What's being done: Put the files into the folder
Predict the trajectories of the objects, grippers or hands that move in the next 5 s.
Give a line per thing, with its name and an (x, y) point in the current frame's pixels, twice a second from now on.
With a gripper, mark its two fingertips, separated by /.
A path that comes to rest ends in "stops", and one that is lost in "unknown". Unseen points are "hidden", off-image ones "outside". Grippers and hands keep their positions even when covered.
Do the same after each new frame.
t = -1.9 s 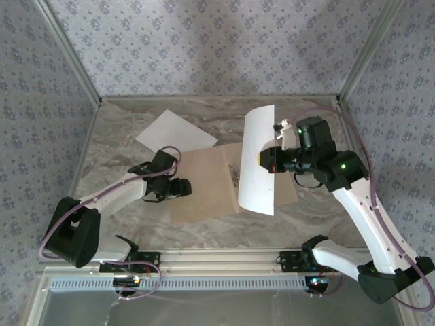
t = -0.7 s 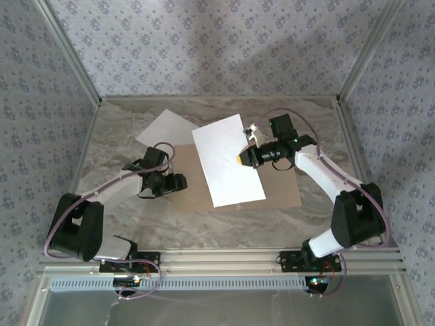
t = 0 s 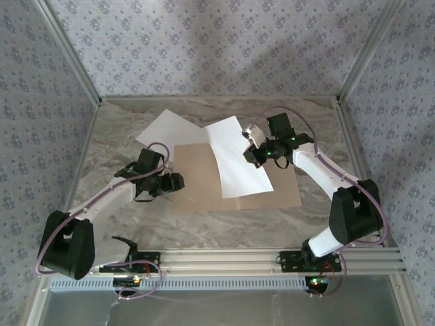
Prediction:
white paper sheet: (238, 158) (235, 159) (234, 160) (231, 163) (227, 166) (225, 165) (222, 165) (218, 166) (214, 167) (210, 168) (207, 167)
robot's left gripper: (167, 189)/(181, 185) (166, 191)/(180, 187) (165, 195)/(179, 190) (165, 195)/(179, 190) (163, 198)/(177, 193) stops
robot's right gripper: (244, 156)/(244, 156) (243, 158)/(243, 158) (242, 158)/(243, 158) (239, 162)/(239, 161) (236, 164)/(236, 164) (234, 162)/(234, 162) (232, 163)/(232, 162) (228, 163)/(228, 163) (224, 165)/(224, 164) (220, 166)/(220, 166) (218, 163)/(218, 163)

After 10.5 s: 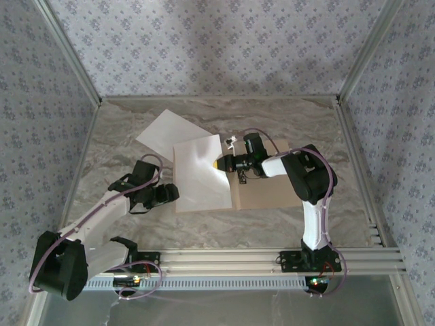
robot's left gripper: (161, 201)/(176, 195) (161, 200)/(176, 195) (161, 201)/(176, 195) (162, 200)/(176, 195) (166, 201)/(178, 196) (166, 201)/(178, 196) (166, 201)/(178, 196) (165, 201)/(177, 196) (165, 201)/(177, 196) (165, 201)/(177, 196) (176, 177)/(189, 176)
robot's right gripper: (214, 165)/(214, 165) (214, 166)/(214, 166) (217, 163)/(217, 163) (216, 160)/(216, 160) (216, 159)/(216, 159) (213, 160)/(213, 160) (214, 162)/(214, 162) (215, 164)/(215, 164) (213, 165)/(214, 165) (214, 165)/(219, 165) (226, 154)/(235, 153)

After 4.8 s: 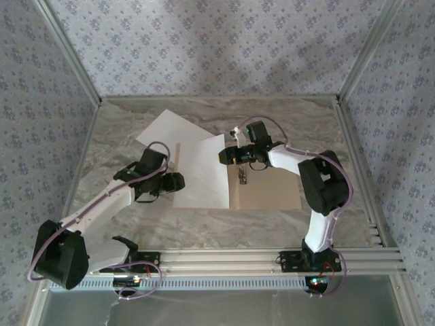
robot's left gripper: (169, 188)/(182, 184) (191, 167)/(205, 168) (207, 168)/(220, 170) (205, 172)/(218, 174) (202, 173)/(216, 173) (204, 173)/(217, 173) (204, 175)/(218, 175) (202, 177)/(215, 177) (210, 175)/(224, 176) (208, 176)/(225, 178) (201, 176)/(219, 178)
robot's right gripper: (218, 159)/(226, 157) (245, 164)/(255, 165) (252, 173)/(263, 176) stops

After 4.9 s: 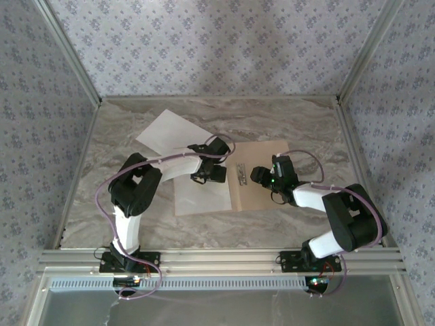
white paper sheet: (202, 179) (202, 179) (201, 178) (201, 178) (199, 179) (198, 180) (197, 180) (196, 181) (195, 181) stops
brown folder with metal clip: (235, 177) (235, 177) (234, 177) (233, 177) (231, 177) (230, 177) (229, 177) (228, 178) (228, 178) stops
robot's left gripper: (201, 176)/(219, 178) (201, 176)/(219, 178) (202, 175)/(219, 179) (201, 175)/(219, 179) (200, 175)/(217, 179) (196, 176)/(214, 179) (195, 177)/(213, 180) (188, 172)/(207, 174) (186, 174)/(203, 174) stops

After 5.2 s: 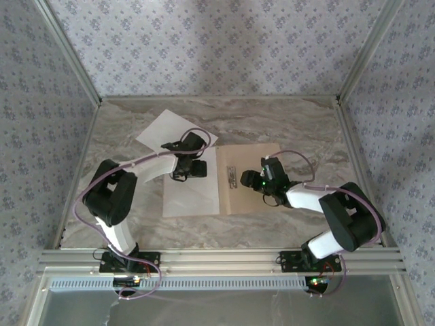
robot's left gripper: (184, 173)/(201, 172) (194, 172)/(210, 172) (213, 176)/(228, 178) (222, 187)/(230, 188) (227, 191)/(233, 192) (225, 190)/(231, 191) (225, 190)/(230, 190) stops
robot's right gripper: (243, 178)/(254, 182) (248, 177)/(259, 182) (256, 172)/(266, 176) (256, 176)/(266, 181) (254, 175)/(264, 179) stops

